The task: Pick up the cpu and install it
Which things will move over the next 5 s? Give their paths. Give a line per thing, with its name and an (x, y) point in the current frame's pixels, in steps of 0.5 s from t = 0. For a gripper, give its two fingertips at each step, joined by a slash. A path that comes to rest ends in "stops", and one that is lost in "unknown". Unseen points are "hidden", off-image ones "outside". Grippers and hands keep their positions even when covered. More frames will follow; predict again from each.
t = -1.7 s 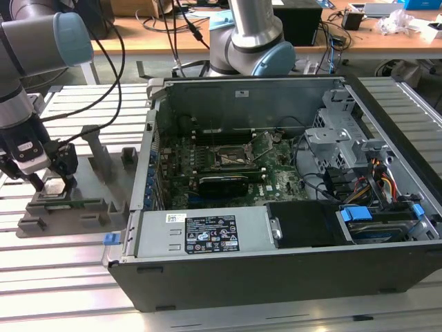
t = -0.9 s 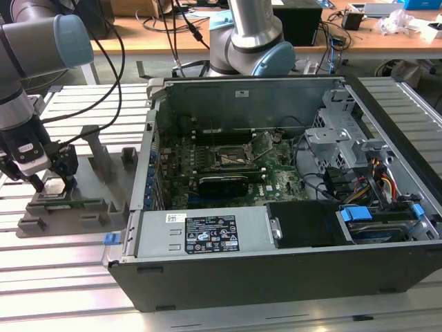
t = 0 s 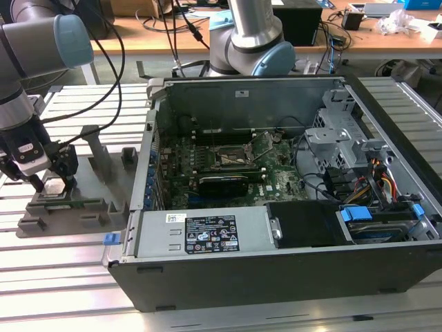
silver square CPU: (54, 187) (54, 187) (54, 187) (54, 187) (53, 186) (51, 184) (49, 181) (48, 180) (47, 178) (46, 176) (43, 173)
gripper: (70, 192)/(41, 195) (67, 193)/(44, 195) (67, 193)/(44, 196) (67, 193)/(44, 196) (66, 192)/(44, 195) (65, 190)/(42, 193) (63, 187)/(40, 190) (62, 185)/(39, 188) (61, 184)/(37, 187) (60, 182)/(36, 185) (58, 179)/(34, 182)

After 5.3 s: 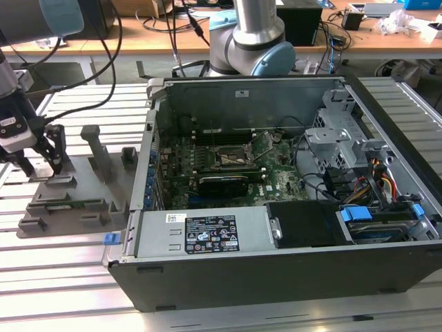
silver square CPU: (42, 172) (39, 168) (36, 163) (32, 158) (29, 153) (26, 147) (22, 141) (18, 134) (13, 127) (9, 119) (6, 112)
gripper: (57, 177)/(32, 180) (55, 174)/(30, 176) (52, 169)/(27, 172) (48, 164)/(23, 167) (45, 158)/(19, 161) (42, 154)/(16, 157) (39, 149)/(11, 152) (34, 142)/(6, 144) (31, 135)/(3, 138) (26, 126)/outside (17, 111)/outside

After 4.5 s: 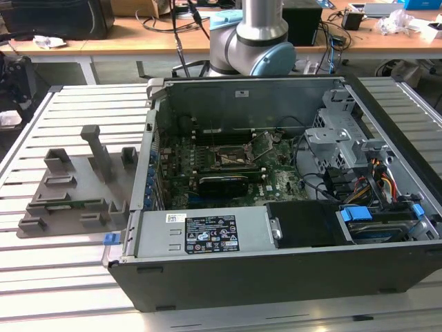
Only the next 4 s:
silver square CPU: (9, 119) (6, 112) (3, 105) (1, 101) (2, 101) (5, 101) (18, 100) (28, 100) (36, 100)
gripper: (26, 126)/outside (17, 111)/outside (16, 110)/outside (16, 110)/outside (16, 110)/outside (19, 110)/outside (38, 109)/(8, 112) (51, 108)/(21, 111) (57, 108)/(27, 111)

